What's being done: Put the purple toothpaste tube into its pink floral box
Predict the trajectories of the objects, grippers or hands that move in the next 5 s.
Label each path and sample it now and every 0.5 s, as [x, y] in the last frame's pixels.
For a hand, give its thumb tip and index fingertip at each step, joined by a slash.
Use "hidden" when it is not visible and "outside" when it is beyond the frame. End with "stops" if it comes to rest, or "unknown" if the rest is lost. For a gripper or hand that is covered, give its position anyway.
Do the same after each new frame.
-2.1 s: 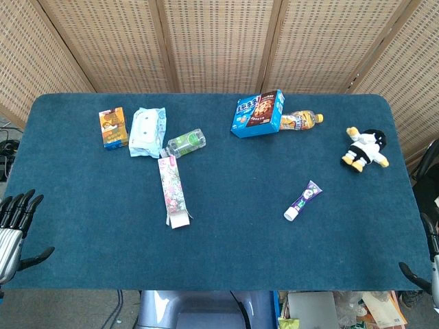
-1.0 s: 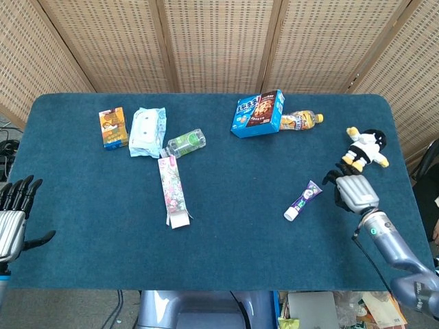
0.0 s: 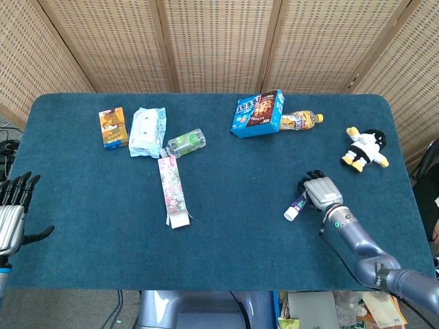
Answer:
purple toothpaste tube: [303, 200] [311, 204] [311, 204] [311, 204] [311, 203] [311, 203] [312, 202] [318, 201] [330, 201] [341, 195] [345, 189]
left robot hand: [54, 227]/[40, 176] [56, 228]/[43, 178] [58, 229]/[46, 178] [58, 228]/[46, 177] [58, 227]/[45, 176] [58, 228]/[47, 176] [61, 225]/[51, 175] [66, 214]/[63, 163] [91, 195]/[115, 161] [139, 184]/[170, 169] [169, 189]/[194, 179]
right robot hand: [307, 201]/[298, 189] [330, 211]/[325, 189] [329, 216]/[326, 173] [314, 220]/[314, 189] [318, 216]/[318, 192] [319, 214]/[318, 197] [322, 213]/[321, 201] [331, 215]/[330, 200] [343, 216]/[342, 200] [354, 210]/[354, 193] [358, 205]/[358, 188]

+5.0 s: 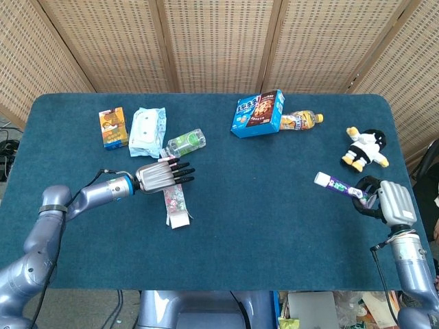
purple toothpaste tube: [345, 189] [350, 188] [351, 188] [350, 186] [344, 169] [319, 162] [298, 162] [285, 167] [281, 170] [277, 174] hidden
pink floral box: [174, 191] [174, 191] [176, 189] [183, 181] [200, 175] [224, 172] [239, 171] [247, 171] [254, 173] [260, 173] [264, 174]
left robot hand: [169, 189]/[194, 178] [169, 192]/[193, 184] [168, 190]/[189, 179] [169, 185]/[189, 165] [190, 186]/[202, 162] [216, 184]/[224, 160] [231, 183]/[238, 159] [239, 184]/[245, 159] [246, 186]/[251, 161] [255, 188]/[258, 161] [262, 188]/[263, 159]
right robot hand: [357, 205]/[357, 188] [362, 204]/[362, 187] [363, 203]/[363, 186] [363, 200]/[363, 183] [359, 180]/[357, 162] [338, 170]/[333, 152] [320, 169]/[311, 150] [307, 174]/[294, 153] [302, 176]/[289, 156] [290, 181]/[277, 165] [289, 174]/[265, 130]

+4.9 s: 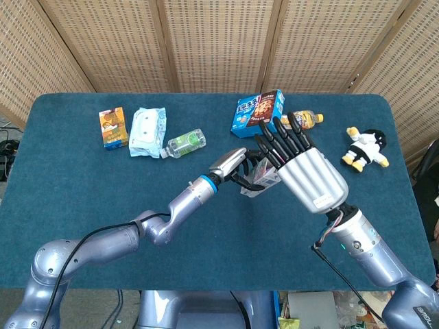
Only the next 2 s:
pink floral box: [265, 175] [258, 173] [217, 182] [201, 195] [202, 206]
left robot hand: [263, 188]/[264, 158] [252, 187]/[257, 160] [206, 191]/[216, 169] [189, 201]/[202, 176] [187, 209]/[209, 171]
right robot hand: [280, 177]/[256, 136] [350, 155]/[324, 95] [385, 172]/[382, 116] [366, 209]/[362, 159] [373, 213]/[368, 165]

